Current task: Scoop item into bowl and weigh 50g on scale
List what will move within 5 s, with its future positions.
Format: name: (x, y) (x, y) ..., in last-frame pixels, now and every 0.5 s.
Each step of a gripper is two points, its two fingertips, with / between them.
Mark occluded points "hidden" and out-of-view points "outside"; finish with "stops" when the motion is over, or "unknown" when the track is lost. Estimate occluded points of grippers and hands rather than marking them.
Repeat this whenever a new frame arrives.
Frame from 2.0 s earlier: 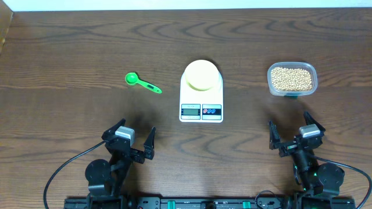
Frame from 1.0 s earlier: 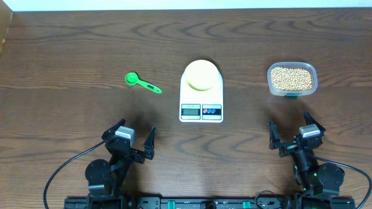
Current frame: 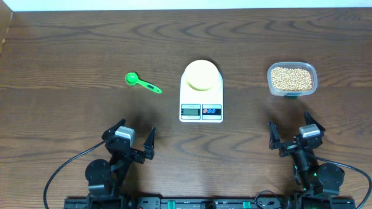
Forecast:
robot's left gripper: (126, 119)/(154, 128) (126, 119)/(154, 128) (126, 119)/(154, 128) (126, 119)/(154, 128) (126, 119)/(154, 128) (126, 119)/(154, 128) (126, 119)/(154, 128) (119, 109)/(149, 117) (94, 32)/(131, 40) (100, 60)/(129, 56) (105, 73)/(130, 67)
robot's right gripper: (270, 121)/(302, 113) (270, 121)/(302, 113) (270, 121)/(302, 113) (270, 121)/(302, 113) (270, 121)/(302, 113) (270, 121)/(302, 113) (270, 121)/(302, 113) (275, 116)/(310, 108) (309, 82)/(354, 78) (279, 35)/(307, 27) (248, 49)/(261, 43)

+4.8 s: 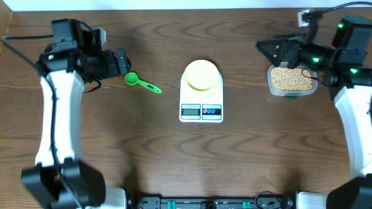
green measuring scoop: (142, 83) (142, 83) (142, 83) (142, 83) (142, 83) (140, 83) (140, 83) (149, 72) (180, 54) (216, 56) (218, 51)
robot's left gripper: (103, 68)/(130, 62) (109, 76)/(129, 71) (113, 81)/(128, 78) (112, 75)/(127, 73) (113, 77)/(127, 74) (115, 82)/(129, 80) (123, 82)/(123, 81) (129, 80)/(130, 79) (172, 51)/(173, 51) (203, 49)/(204, 49) (200, 45)/(201, 45)
robot's right gripper: (257, 44)/(273, 39) (241, 53)/(252, 48) (237, 55)/(248, 51) (237, 54)/(249, 51) (237, 54)/(249, 52) (238, 54)/(249, 51) (238, 53)/(250, 51) (239, 51)/(253, 51) (234, 48)/(246, 48) (222, 55)/(232, 54) (223, 55)/(226, 55)

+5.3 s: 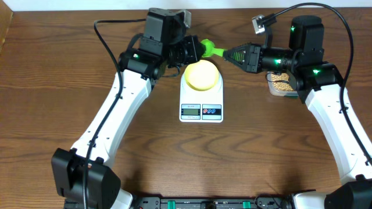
green measuring scoop: (220, 52) (222, 52) (246, 57) hidden hidden hidden hidden hidden hidden hidden hidden
robot's left gripper: (204, 48)/(205, 47) (202, 48)/(208, 47) (189, 61)/(199, 62) (202, 99)/(212, 104) (203, 108)/(219, 117) (213, 114)/(228, 125) (208, 110)/(223, 121) stops
robot's right gripper: (224, 54)/(225, 54) (226, 54)/(226, 54) (245, 62)/(245, 62) (278, 66)/(278, 66) (286, 71)/(286, 71) (287, 72)/(287, 72) (288, 73)/(288, 73) (288, 73)/(288, 73) (288, 73)/(288, 73) (288, 73)/(288, 73) (289, 70)/(289, 70)

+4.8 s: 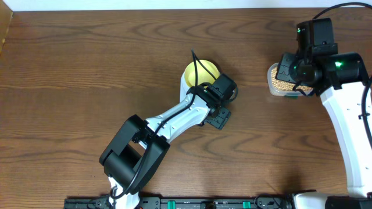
robot's left gripper: (208, 111)/(223, 121) (207, 111)/(222, 121) (207, 111)/(222, 121) (206, 112)/(221, 122) (204, 115)/(219, 126) (189, 92)/(209, 100) (179, 90)/(200, 96) (175, 93)/(197, 100) (177, 100)/(203, 108) stops
robot's right gripper: (288, 71)/(288, 71) (289, 70)/(289, 70) (290, 70)/(290, 70) (290, 70)/(290, 70) (290, 68)/(290, 68) (295, 74)/(295, 74) (318, 82)/(318, 82) (317, 84)/(317, 84) (312, 82)/(312, 82) (303, 78)/(303, 78) (297, 79)/(297, 79)

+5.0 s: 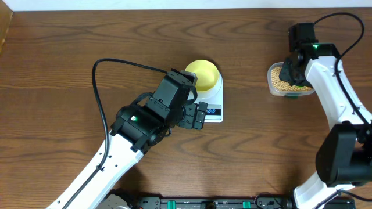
green measuring scoop: (299, 81) (298, 81) (299, 82) hidden hidden (298, 83) (297, 79) (299, 71) (300, 62) (270, 63) (240, 63)
robot's left gripper: (175, 99)/(205, 109) (175, 99)/(205, 109) (174, 101)/(204, 111) (173, 104)/(203, 114) stops
robot's right gripper: (297, 79)/(297, 79) (296, 79)/(296, 79) (298, 79)/(298, 79) (290, 82)/(290, 82) (291, 83)/(291, 83) (293, 81)/(293, 81) (305, 82)/(305, 82) (302, 72)/(302, 72) (305, 64)/(305, 64) (273, 59)/(273, 59) (234, 56)/(234, 56)

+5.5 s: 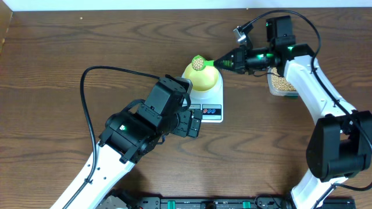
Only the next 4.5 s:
green measuring scoop: (210, 63) (212, 64) (213, 65) (213, 65) (211, 66) (210, 66) (226, 62) (262, 52) hidden hidden
robot's right gripper: (215, 64)/(215, 64) (215, 68)/(215, 68) (213, 67)/(213, 67) (212, 68)/(212, 68) (208, 74)/(208, 74) (211, 72)/(211, 72) (209, 66)/(209, 66) (279, 60)/(279, 60) (311, 62)/(311, 62) (307, 75)/(307, 75)

